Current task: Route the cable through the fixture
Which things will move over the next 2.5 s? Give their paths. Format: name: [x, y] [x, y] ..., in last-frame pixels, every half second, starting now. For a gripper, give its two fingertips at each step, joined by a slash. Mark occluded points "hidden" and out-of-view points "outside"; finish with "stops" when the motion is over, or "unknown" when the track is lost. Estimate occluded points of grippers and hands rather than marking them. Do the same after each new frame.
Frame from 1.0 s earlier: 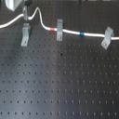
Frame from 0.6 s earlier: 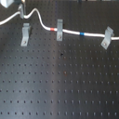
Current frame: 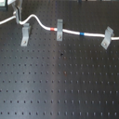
robot gripper: [18, 23]/[20, 23] [18, 24]/[21, 24] [19, 25]/[21, 24] [20, 25]/[22, 25] [21, 26]/[24, 25] [23, 26]/[25, 26]

